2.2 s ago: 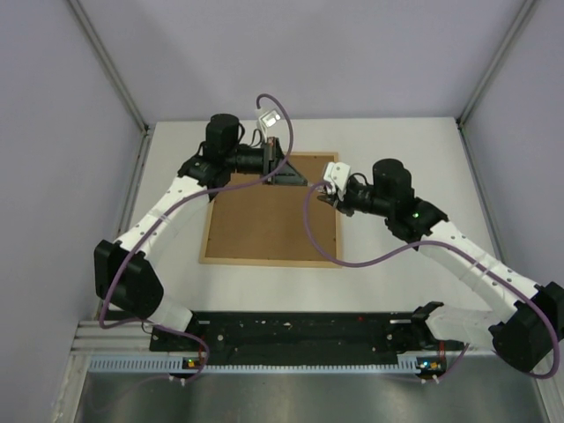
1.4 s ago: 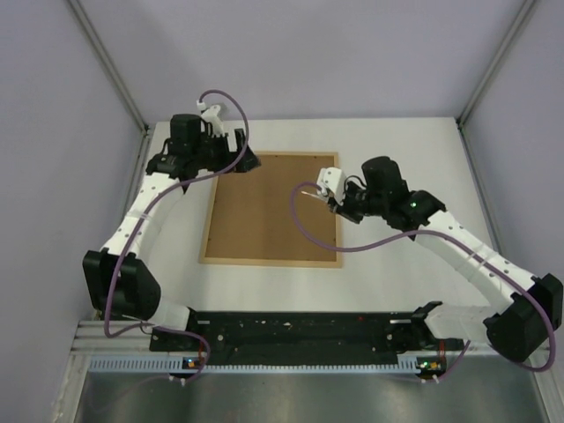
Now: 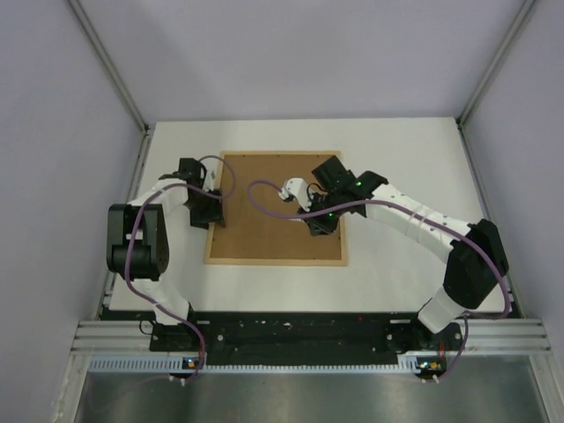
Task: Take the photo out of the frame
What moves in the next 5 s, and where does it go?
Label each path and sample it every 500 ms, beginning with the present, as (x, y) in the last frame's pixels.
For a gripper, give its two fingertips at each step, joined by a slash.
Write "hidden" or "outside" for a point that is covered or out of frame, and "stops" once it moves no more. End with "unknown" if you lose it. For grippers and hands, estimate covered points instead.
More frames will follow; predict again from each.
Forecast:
wooden picture frame: (279, 209) (303, 203) (318, 199) stops
thin screwdriver: (305, 221) (298, 225) (296, 230) (295, 232) (291, 233) (284, 234) stops
robot's left gripper: (211, 228)/(225, 226) (250, 229)/(264, 227) (239, 219)/(256, 216) (239, 213)/(256, 211) (245, 213)/(260, 211) (249, 214)/(263, 212) (252, 214)/(262, 213) stops
robot's right gripper: (312, 233)/(313, 230) (303, 235)/(303, 233) (311, 241)/(311, 238) (308, 241)/(308, 238) (303, 241)/(303, 239) (298, 240)/(298, 238) (298, 240)/(298, 238) (300, 241)/(300, 239) (295, 236)/(294, 233) (299, 238)/(299, 236) (298, 239)/(298, 237)

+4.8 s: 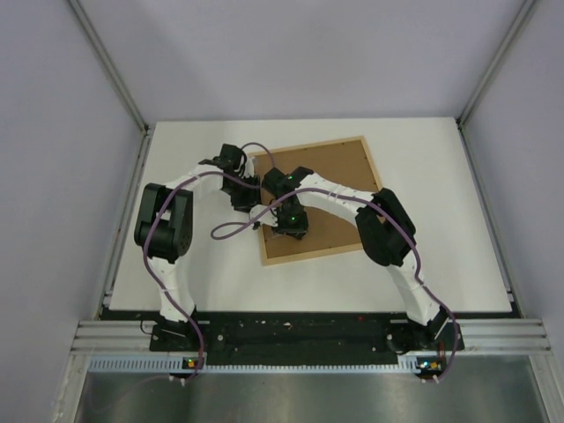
thin screwdriver: (281, 234) (279, 234) (281, 236) (281, 235) (281, 232) (281, 234) (281, 234) (280, 234) (272, 236) (266, 239) (263, 242)
robot's right gripper: (299, 239)/(299, 236) (297, 239)/(296, 237) (300, 240)/(299, 237) (301, 237)/(301, 234) (299, 237)/(299, 235) (300, 237)/(299, 235) (299, 238)/(299, 236) (299, 239)/(299, 236) (294, 234)/(294, 231) (287, 234)/(287, 231) (286, 243)/(286, 240)

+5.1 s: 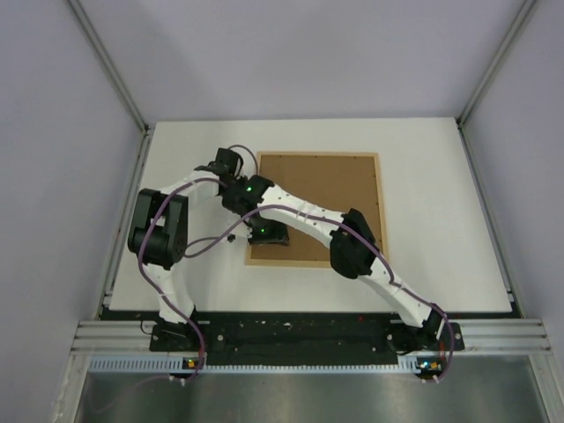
thin screwdriver: (263, 242) (265, 239) (304, 217) (320, 204) (334, 192) (339, 186) stops
robot's left gripper: (252, 214)/(256, 212) (251, 214)/(261, 212) (247, 220)/(262, 222) (247, 234)/(258, 237) (243, 235)/(256, 239) (241, 240)/(254, 243) (246, 235)/(258, 238) (245, 237)/(255, 239) (245, 237)/(256, 239) (247, 238)/(257, 240) (249, 238)/(251, 238)
robot's right gripper: (287, 244)/(287, 241) (288, 244)/(288, 241) (319, 227)/(320, 224) (341, 205)/(343, 203) (342, 209)/(344, 207) (344, 203)/(346, 202) stops

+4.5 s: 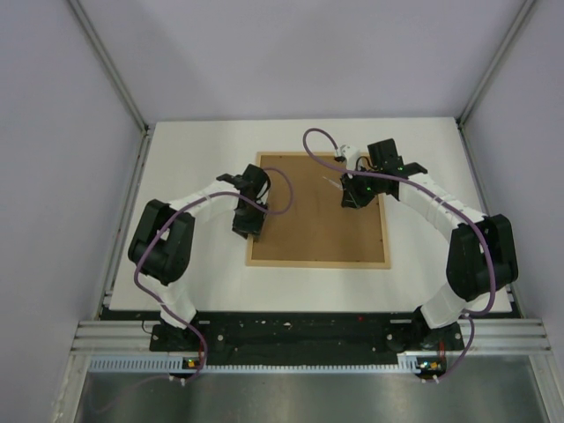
wooden picture frame: (318, 210) (319, 210) (319, 210) (319, 210) (319, 210) (326, 210) (332, 211) stops
thin screwdriver: (338, 186) (338, 186) (336, 186) (313, 186) (291, 187) (289, 194) (287, 200) stops
robot's left gripper: (247, 238)/(257, 240) (249, 238)/(251, 238) (244, 235)/(252, 237) (232, 210)/(244, 210) (244, 205)/(252, 204) (253, 204)/(260, 203) (260, 203)/(267, 202) (260, 203)/(267, 201) (260, 203)/(268, 200) (262, 203)/(270, 200) (265, 203)/(271, 201)
robot's right gripper: (343, 204)/(345, 202) (343, 204)/(345, 202) (343, 204)/(344, 202) (333, 207)/(335, 205) (302, 200)/(303, 198) (303, 207)/(303, 204) (303, 211)/(303, 208) stops

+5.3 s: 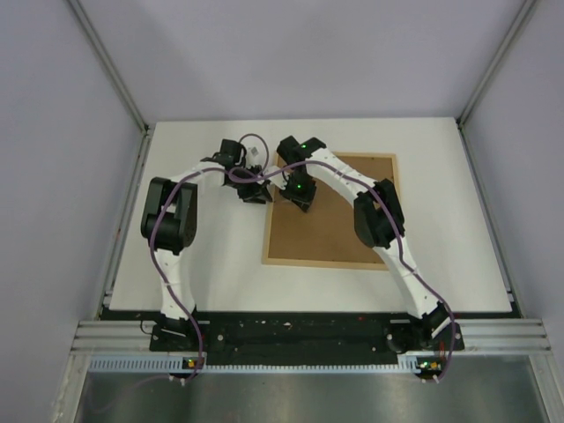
thin screwdriver: (287, 200) (287, 200) (287, 200) (287, 200) (287, 200) (286, 200) (285, 200) (283, 199) (284, 201) (286, 203) (306, 196)

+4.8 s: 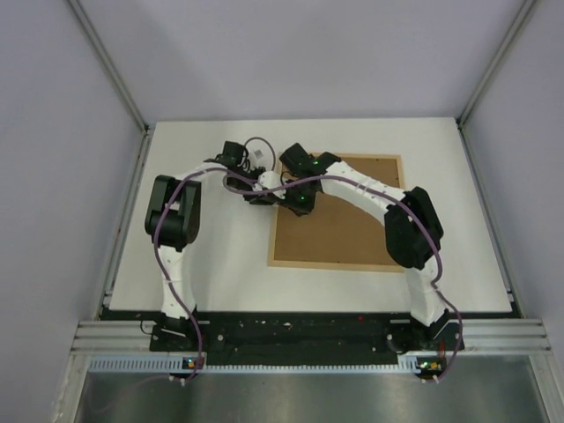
thin screwdriver: (286, 204) (329, 188) (349, 181) (355, 177) (360, 176) (359, 177) (359, 178) (356, 179) (354, 180) stops
robot's right gripper: (299, 214)/(299, 211) (334, 204)/(335, 202) (358, 192)/(359, 190) (369, 184)/(371, 182) (367, 191)/(370, 190) (367, 195)/(369, 194) (366, 196)/(368, 194) (364, 199)/(366, 197) (362, 198)/(364, 197) stops

